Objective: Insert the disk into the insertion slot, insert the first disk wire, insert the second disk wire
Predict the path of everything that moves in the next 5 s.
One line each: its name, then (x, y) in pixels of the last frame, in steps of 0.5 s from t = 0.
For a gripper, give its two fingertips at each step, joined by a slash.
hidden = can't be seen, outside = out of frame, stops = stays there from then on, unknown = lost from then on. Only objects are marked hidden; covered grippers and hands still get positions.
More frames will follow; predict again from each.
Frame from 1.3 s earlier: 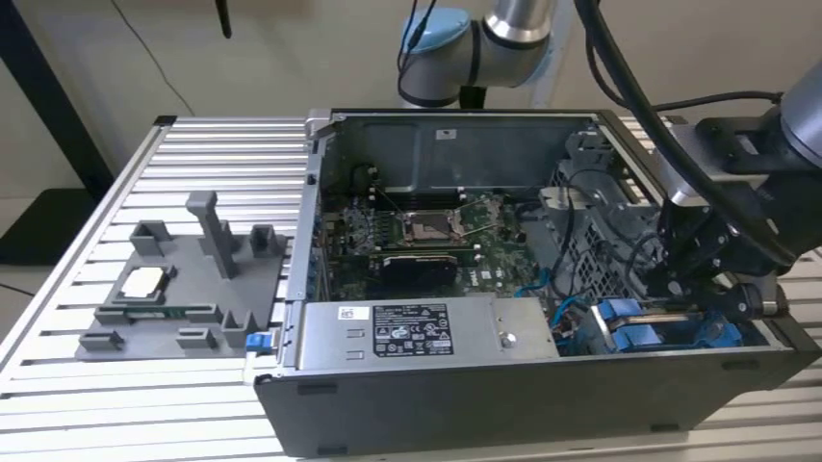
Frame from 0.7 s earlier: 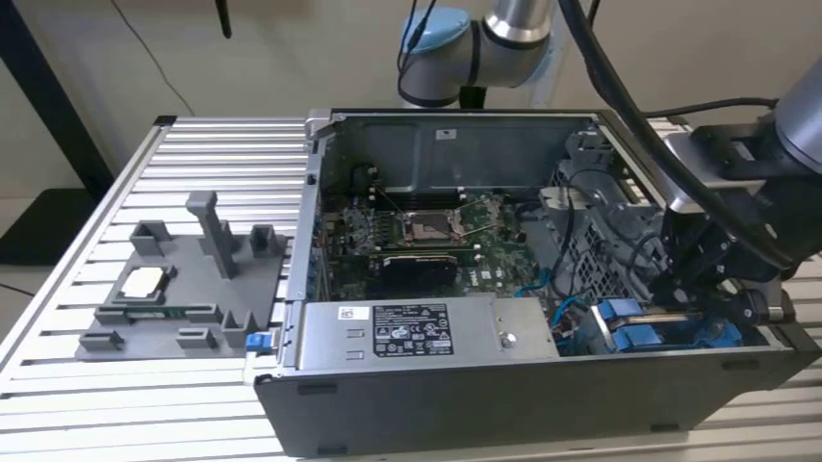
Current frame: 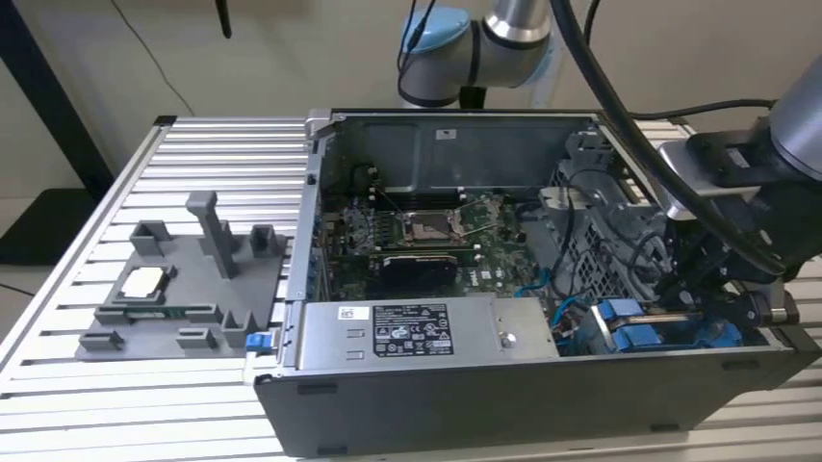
gripper: (669, 294)/(672, 299) (667, 292)/(670, 298) (666, 291)/(669, 296) (666, 289)/(668, 295) (666, 291)/(669, 297) (665, 293)/(668, 299) (665, 295)/(667, 300) (662, 298)/(664, 304) (661, 291)/(668, 305) (670, 278)/(677, 292) (679, 265)/(687, 279)

